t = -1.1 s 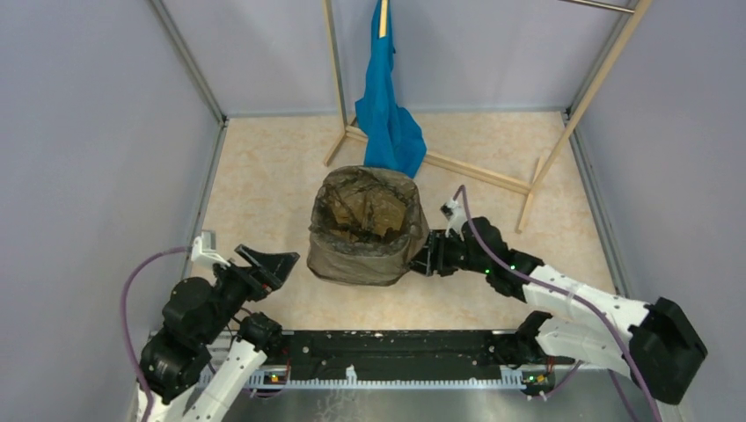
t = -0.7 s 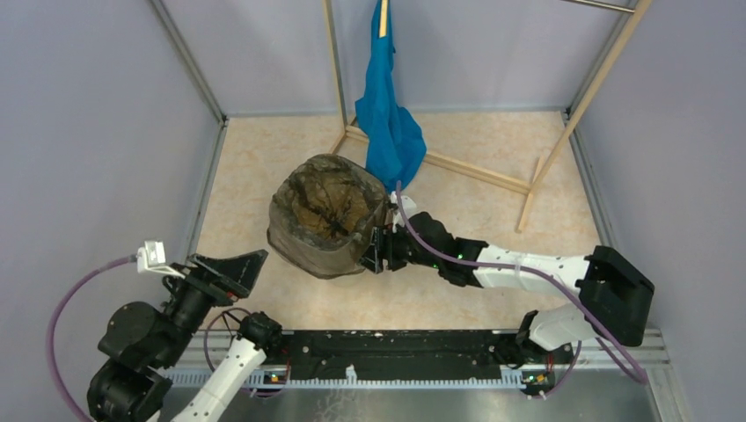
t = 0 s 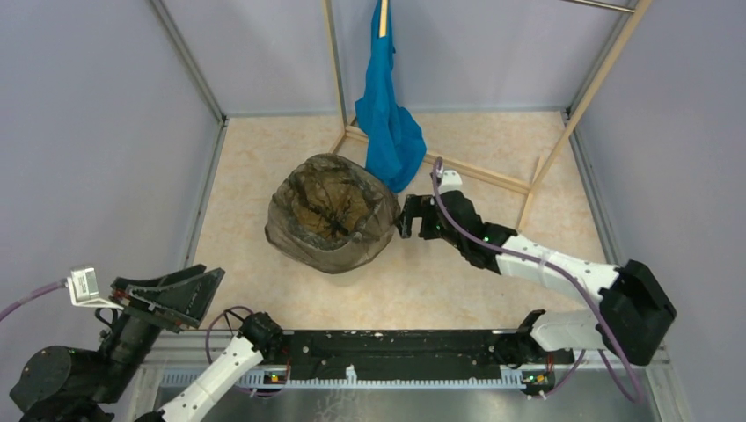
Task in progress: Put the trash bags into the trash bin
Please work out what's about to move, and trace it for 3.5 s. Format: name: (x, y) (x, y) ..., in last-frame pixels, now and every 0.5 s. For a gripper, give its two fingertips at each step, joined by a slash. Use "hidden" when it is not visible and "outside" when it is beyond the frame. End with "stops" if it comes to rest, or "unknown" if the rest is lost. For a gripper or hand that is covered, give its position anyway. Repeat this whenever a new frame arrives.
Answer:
trash bin lined with olive bag: (333, 215) (274, 226) (252, 228) (247, 223) (241, 214) (231, 162) stops
robot's left gripper: (203, 264)/(220, 267) (183, 270)/(190, 281) (207, 261)/(217, 270) (241, 242)/(258, 248) (234, 237)/(250, 245) (252, 235)/(267, 241) (276, 224)/(294, 227) (307, 176)/(334, 178)
robot's right gripper: (396, 221)/(427, 217) (333, 227)/(362, 225) (320, 226)/(351, 223) (299, 289)/(326, 273) (253, 267)/(283, 255) (260, 215)/(291, 206) (351, 268)/(380, 244) (512, 180)/(549, 171)

